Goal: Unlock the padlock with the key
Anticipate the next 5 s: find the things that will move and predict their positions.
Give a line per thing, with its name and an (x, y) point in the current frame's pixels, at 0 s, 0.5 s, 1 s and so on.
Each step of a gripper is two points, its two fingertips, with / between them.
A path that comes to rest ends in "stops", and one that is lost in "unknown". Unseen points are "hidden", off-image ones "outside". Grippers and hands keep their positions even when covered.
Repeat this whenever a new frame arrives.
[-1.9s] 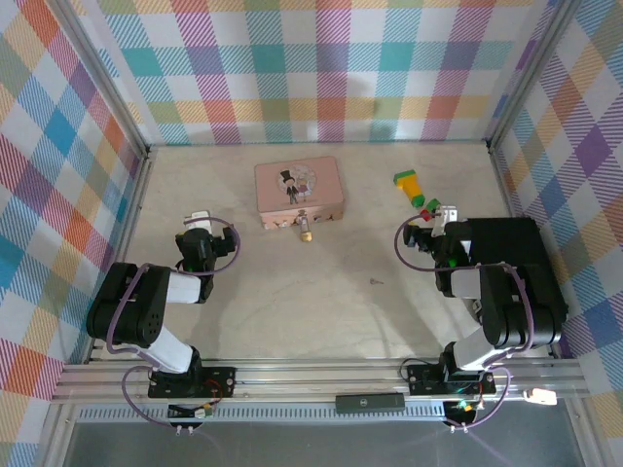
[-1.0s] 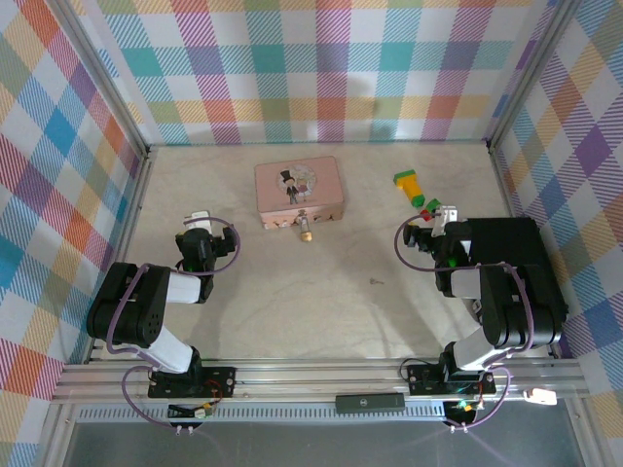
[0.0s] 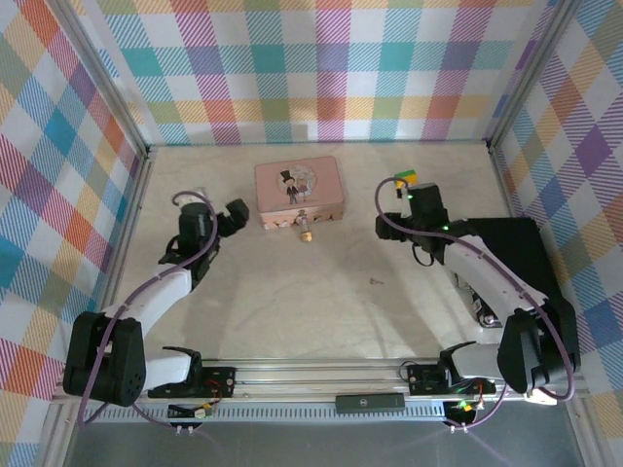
small metal key: (376, 281) hidden hidden hidden hidden (326, 240) (326, 241) (325, 241) hidden (327, 215) (326, 217)
robot's left gripper: (212, 218)/(240, 204) (241, 237)/(268, 222) (225, 240)/(253, 223) (226, 240)/(253, 222) (273, 238)/(292, 216) (310, 232)/(322, 212) (328, 234)/(336, 220) (335, 232)/(336, 229) (330, 225)/(330, 225) (320, 205)/(320, 205) (327, 206)/(327, 206)
robot's right gripper: (382, 224)/(405, 223) (365, 282)/(377, 279) (368, 281)/(375, 280) (373, 282)/(373, 282) (353, 247)/(353, 247) (333, 243)/(333, 243) (332, 245)/(332, 245) (332, 245)/(332, 245) (332, 249)/(336, 234) (335, 235)/(344, 234) (324, 227)/(327, 228)

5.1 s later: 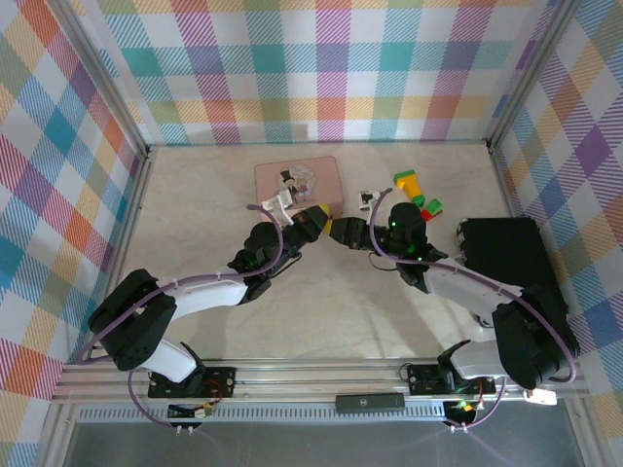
small metal key: (326, 218) (322, 219) (321, 221) (324, 226) (326, 227) (327, 226) (332, 227) (338, 230) (334, 224) stops
robot's left gripper: (327, 206)/(327, 206) (321, 208)/(321, 208) (321, 208)/(321, 208) (295, 206)/(308, 201) (319, 223)/(329, 221) (328, 220)/(332, 219) (332, 218)/(332, 218) (335, 214)/(336, 214) (333, 211)/(333, 211) stops
robot's right gripper: (323, 226)/(327, 227) (319, 225)/(320, 226) (320, 226)/(320, 226) (328, 229)/(328, 229) (330, 230)/(330, 230) (331, 228)/(331, 228) (331, 227)/(333, 226) (342, 231)/(348, 231) (336, 227)/(339, 228) (334, 225)/(335, 226) (332, 224)/(333, 225)

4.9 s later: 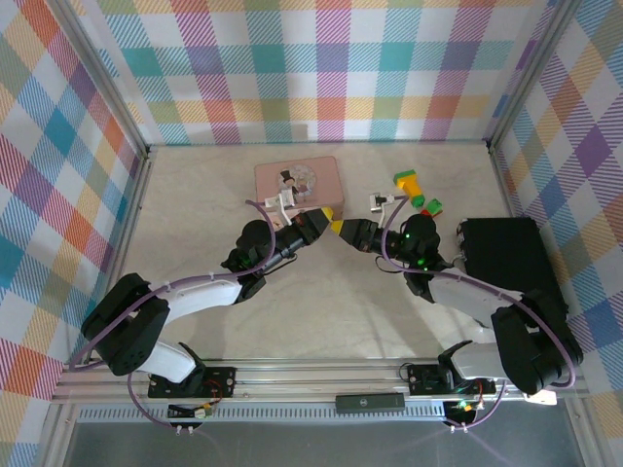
small metal key: (329, 224) (338, 228) (348, 233) (357, 237) (356, 240) (354, 243) (352, 245) (348, 258) (337, 252) (329, 241) (326, 240)
robot's left gripper: (331, 210)/(331, 210) (328, 211)/(333, 208) (290, 226)/(306, 219) (292, 239)/(309, 234) (301, 233)/(312, 230) (305, 231)/(313, 229) (310, 230)/(313, 229) (317, 231)/(319, 230) (320, 225)/(321, 223) stops
robot's right gripper: (332, 225)/(334, 225) (334, 225)/(334, 225) (347, 236)/(347, 236) (361, 243)/(361, 243) (361, 247)/(362, 247) (358, 250)/(358, 250) (357, 250)/(357, 250) (351, 262)/(351, 262) (340, 254)/(340, 254) (332, 243)/(332, 243) (328, 243)/(328, 243)

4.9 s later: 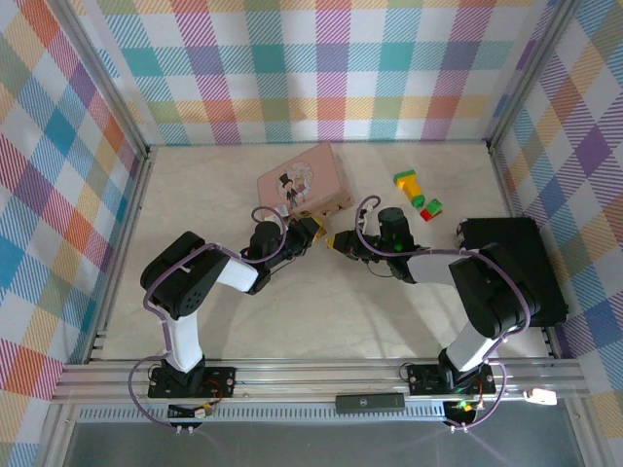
small metal key: (326, 240) (325, 239) (323, 238) (322, 235) (323, 229) (326, 222) (327, 221) (329, 224) (330, 230) (324, 247) (319, 256)
small brass padlock: (320, 230) (320, 230) (319, 230) (318, 230) (319, 225) (322, 218) (323, 217) (323, 220) (323, 226) (320, 240) (317, 248)
pink tin box: (305, 187) (304, 187) (303, 187) (303, 187) (305, 184) (309, 180) (309, 181) (309, 188) (309, 194) (308, 202) (308, 203)
robot's left gripper: (321, 225)/(322, 223) (321, 225)/(322, 223) (320, 225)/(321, 224) (320, 225)/(320, 223) (321, 224)/(322, 222) (324, 208)/(325, 206) (325, 215)/(326, 214) (322, 216)/(323, 214) (323, 218)/(324, 216) (320, 237)/(322, 236) (297, 245)/(308, 232)
robot's right gripper: (329, 243)/(329, 243) (328, 242)/(328, 242) (328, 242)/(328, 242) (324, 236)/(324, 236) (326, 235)/(326, 235) (328, 221)/(328, 221) (333, 221)/(333, 228) (338, 220)/(342, 229) (337, 227)/(341, 236) (349, 235)/(360, 239) (334, 246)/(347, 244)

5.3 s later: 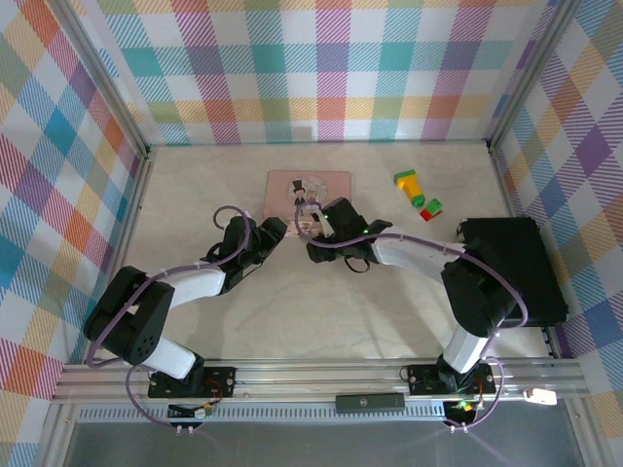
small metal key: hidden (318, 254) (319, 252) (321, 253) (326, 248) (333, 238) (335, 232) (331, 226) (330, 225) stops
small brass padlock: hidden (318, 245) (318, 244) hidden hidden (330, 229) (329, 226) (326, 222) stops
pink tin box: (308, 203) (310, 199) (311, 197) (312, 197) (312, 193) (310, 187) (309, 183) (306, 179) stops
robot's left gripper: (272, 241)/(284, 226) (294, 250)/(309, 240) (311, 239)/(326, 233) (315, 239)/(323, 237) (327, 235)/(329, 235) (330, 223)/(331, 222) (329, 220)/(330, 219) (327, 217)/(328, 215) stops
robot's right gripper: (314, 250)/(327, 245) (324, 228)/(338, 226) (336, 226)/(349, 226) (351, 234)/(364, 235) (357, 245)/(369, 248) (345, 243)/(352, 248) (334, 237)/(339, 242) (334, 233)/(337, 238) (336, 230)/(338, 234) (331, 231)/(332, 233) (329, 226)/(331, 231)

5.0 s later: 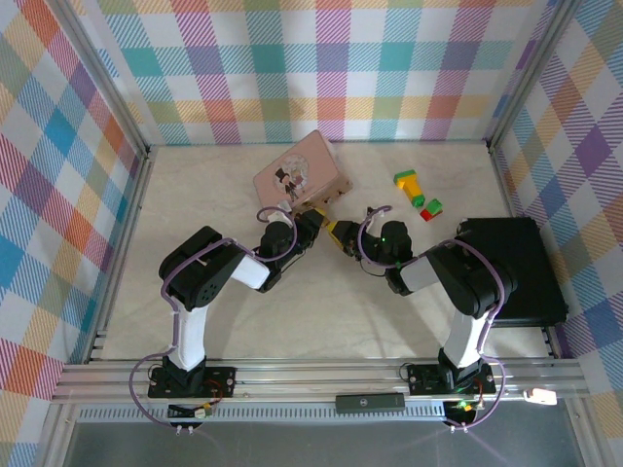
pink tin box: (303, 176) (303, 177) (304, 177) (304, 176) (302, 173) (302, 174) (305, 185) (308, 191) (309, 194) stops
robot's left gripper: (324, 215)/(325, 213) (324, 216)/(325, 214) (324, 216)/(325, 214) (324, 215)/(325, 213) (324, 208)/(325, 206) (324, 200)/(324, 198) (318, 211)/(319, 210) (325, 221)/(326, 219) (320, 237)/(327, 229) (280, 236)/(291, 223) (267, 242)/(277, 227)
robot's right gripper: (329, 226)/(331, 231) (330, 228)/(333, 233) (329, 227)/(330, 230) (329, 229)/(329, 229) (329, 220)/(329, 220) (330, 212)/(330, 212) (325, 223)/(325, 223) (327, 227)/(330, 234) (345, 233)/(357, 235) (317, 241)/(331, 235) (310, 248)/(323, 239)

